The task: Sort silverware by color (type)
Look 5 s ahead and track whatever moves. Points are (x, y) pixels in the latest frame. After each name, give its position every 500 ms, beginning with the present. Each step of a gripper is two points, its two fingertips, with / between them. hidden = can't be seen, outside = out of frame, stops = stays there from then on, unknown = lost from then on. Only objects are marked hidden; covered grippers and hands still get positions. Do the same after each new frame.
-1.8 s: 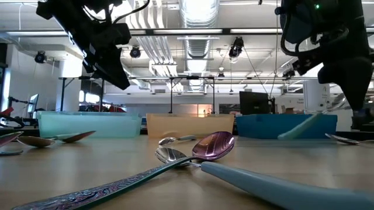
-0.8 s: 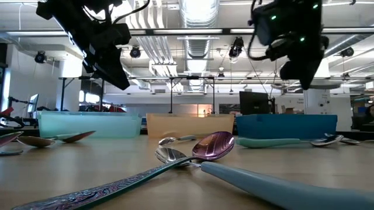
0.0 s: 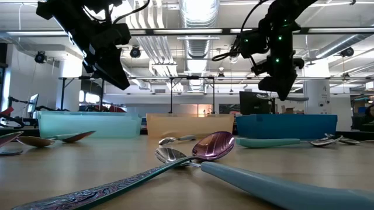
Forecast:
spoon with mint green handle: (288, 142) (288, 142) (288, 142) (288, 142) (281, 134) (270, 122) (220, 73) (185, 38) (186, 38) (183, 60) (181, 91)
robot's left gripper: (125, 88)/(127, 86) (125, 88)/(127, 86) (125, 88)/(127, 86) (123, 89)/(125, 86) (122, 90)/(123, 87) (136, 86)/(137, 83) (156, 48)/(157, 41) (180, 36)/(181, 26) (184, 25)/(184, 22) (185, 44)/(186, 42) (176, 82)/(176, 81)
robot's right gripper: (283, 98)/(284, 98) (280, 103)/(283, 101) (284, 105)/(281, 105) (294, 134)/(288, 132) (289, 152)/(285, 149) (275, 137)/(275, 136) (194, 55)/(194, 55) (183, 42)/(184, 43) (184, 41)/(185, 41) (193, 34)/(197, 36) (262, 72)/(267, 72)

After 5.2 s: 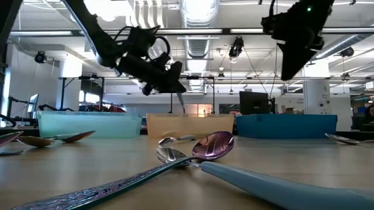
iridescent metal spoon: (60, 138) (60, 138) (60, 138) (60, 138) (62, 138) (65, 138) (67, 138) (69, 138) (68, 138) (72, 130) (85, 110)
spoon with mint green handle: (50, 140) (50, 140) (50, 140) (50, 140) (52, 140) (53, 140) (55, 139) (57, 139) stops
robot's left gripper: (184, 90)/(185, 90) (190, 85)/(193, 83) (162, 86)/(163, 83) (86, 95)/(86, 92) (48, 124)/(47, 123) (54, 133)/(54, 133) (62, 133)/(62, 133) (66, 134)/(67, 135) (62, 145)/(62, 145) (73, 133)/(73, 133) (98, 103)/(98, 103)
robot's right gripper: (285, 81)/(289, 80) (294, 84)/(297, 83) (297, 88)/(299, 86) (303, 99)/(305, 96) (300, 101)/(302, 98) (297, 100)/(299, 98) (297, 100)/(299, 98) (296, 100)/(297, 98) stops

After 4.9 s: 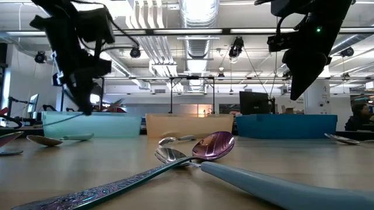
iridescent metal spoon: (84, 114) (90, 97) (94, 85) hidden hidden hidden hidden hidden hidden hidden hidden
spoon with gray handle: (177, 139) (177, 139) (177, 139) (177, 139) (177, 139) (177, 139) (177, 139) (177, 139) (179, 139) (181, 139) (197, 128)
robot's left gripper: (89, 113)/(89, 113) (108, 75)/(108, 75) (96, 89)/(97, 89) (107, 89)/(111, 91) (125, 67)/(128, 65) (117, 41)/(118, 35) (114, 32)/(115, 25) outside outside outside (101, 6)/outside
robot's right gripper: (293, 100)/(295, 98) (293, 100)/(295, 98) (293, 100)/(295, 98) (284, 98)/(285, 97) (236, 86)/(236, 85) (209, 110)/(207, 104) (192, 113)/(190, 109) (187, 117)/(184, 114) (179, 138)/(175, 134) (181, 148)/(178, 146) (193, 143)/(193, 143)

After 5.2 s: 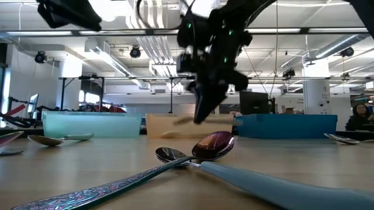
spoon with gray handle: (207, 121) (233, 92) (265, 95) (278, 109) hidden hidden hidden hidden hidden hidden hidden
spoon with mint green handle: (60, 139) (60, 139) (60, 139) (60, 139) (60, 139) (60, 139) (60, 139) (58, 139) (64, 130) (114, 92) (164, 78)
robot's left gripper: (99, 30)/(99, 23) (109, 55)/(111, 52) (120, 57)/(122, 55) (122, 58)/(124, 55) (115, 62)/(117, 59) (84, 104)/(88, 104) (65, 128)/(72, 128) (60, 144)/(68, 146) (70, 132)/(71, 132) (123, 93)/(124, 93) (167, 78)/(168, 77)
robot's right gripper: (197, 123)/(197, 123) (222, 91)/(222, 91) (254, 93)/(254, 93) (269, 107)/(269, 107) (268, 108)/(270, 106) (260, 99)/(262, 98) (255, 87)/(257, 88) stops

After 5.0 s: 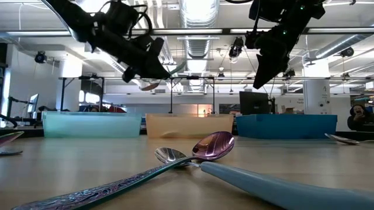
spoon with mint green handle: (164, 78) (174, 87) hidden hidden hidden hidden hidden hidden hidden hidden hidden
iridescent metal spoon: (8, 153) (8, 153) (8, 153) (8, 153) (8, 153) (8, 153) (8, 153) (9, 152) (10, 143) (12, 135) (64, 86)
robot's left gripper: (167, 78)/(168, 77) (176, 86)/(177, 86) (175, 88)/(177, 86) (189, 75)/(189, 67) (181, 43)/(177, 26) (37, 71)/(36, 49) outside outside outside outside (81, 83)/(81, 83)

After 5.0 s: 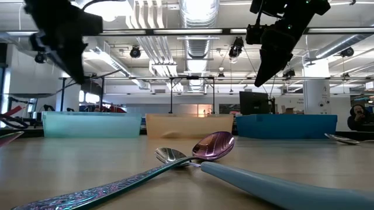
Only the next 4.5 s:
iridescent metal spoon: (64, 86) (87, 84) (96, 90) hidden hidden hidden hidden hidden hidden hidden
robot's left gripper: (81, 83)/(81, 83) (96, 82)/(96, 82) (98, 93)/(100, 94) (106, 93)/(110, 94) (126, 76)/(129, 73) (114, 56)/(117, 50) (116, 69)/(117, 63) (136, 43)/(137, 35) (137, 35)/(138, 26) (138, 36)/(138, 26)
robot's right gripper: (256, 84)/(256, 85) (255, 84)/(256, 85) (256, 84)/(256, 85) (256, 85)/(257, 85) (263, 92)/(263, 93) (283, 95)/(283, 97) outside outside outside outside

